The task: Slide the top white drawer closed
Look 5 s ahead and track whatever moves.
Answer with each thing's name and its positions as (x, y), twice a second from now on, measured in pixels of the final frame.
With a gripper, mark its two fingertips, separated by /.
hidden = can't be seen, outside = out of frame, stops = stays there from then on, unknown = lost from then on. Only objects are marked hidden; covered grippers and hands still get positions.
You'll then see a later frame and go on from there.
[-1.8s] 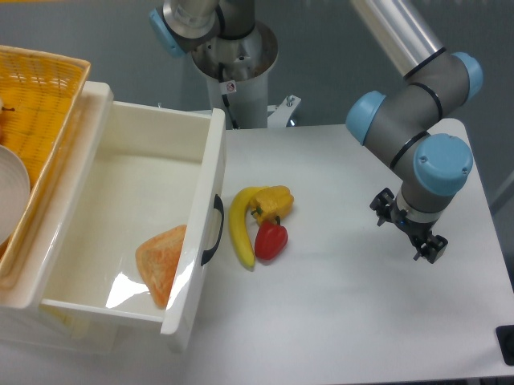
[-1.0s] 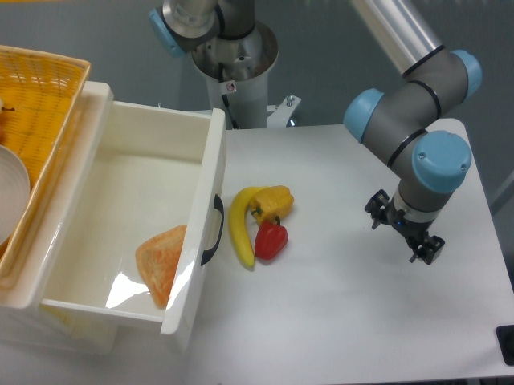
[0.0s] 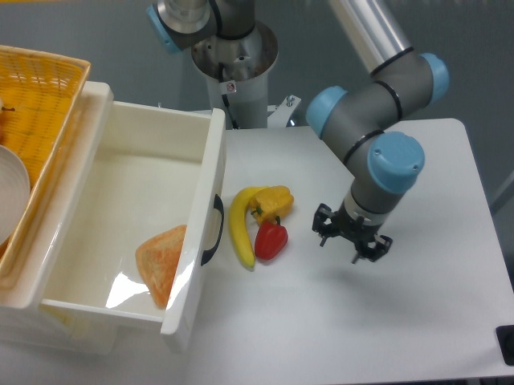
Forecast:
top white drawer with black handle: (130, 220) (130, 220) (130, 220) (130, 220) (130, 220) (130, 220) (124, 217) (113, 216) (100, 214) (96, 213) (96, 213)
orange triangular bread: (163, 263) (163, 263) (163, 263) (163, 263) (163, 263) (163, 263) (159, 261) (149, 259) (137, 257) stops
gripper: (357, 261)/(324, 243) (289, 247)/(281, 243) (264, 243)/(260, 240) (249, 243)/(245, 241) (238, 243)/(234, 241) (230, 242)/(225, 240) (223, 237)/(218, 235) (211, 235)/(206, 232) (199, 232)/(194, 229) (198, 232)/(194, 229) (224, 236)/(219, 233)

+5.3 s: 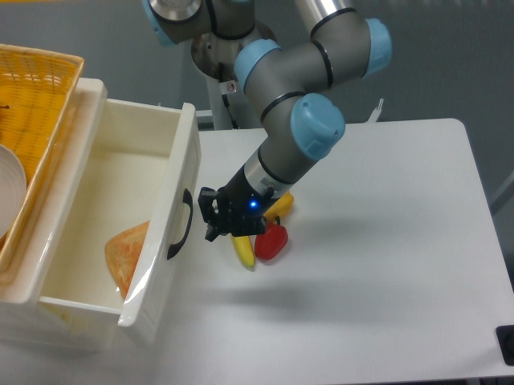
top white drawer with black handle: (96, 213) (96, 213) (90, 212) (81, 209) (67, 206) (53, 203) (39, 202) (25, 201) (18, 200) stops
orange triangular bread: (133, 257) (133, 257) (128, 256) (121, 255) (109, 253) (96, 251) (82, 249) hidden hidden hidden hidden
gripper: (214, 239)/(209, 237) (199, 234)/(194, 231) (189, 231)/(184, 228) (183, 225)/(179, 223) (171, 222)/(166, 220) (158, 219)/(153, 216) (143, 216)/(139, 213) (132, 215)/(128, 212) (124, 216)/(119, 213) (121, 217)/(116, 213) (156, 224)/(147, 219)

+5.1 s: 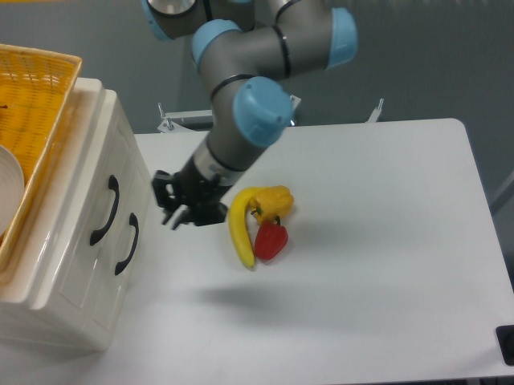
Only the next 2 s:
gripper: (171, 226)/(160, 221) (278, 228)/(257, 218) (378, 221)/(351, 209) (437, 230)/(396, 208) (451, 239)/(414, 213)

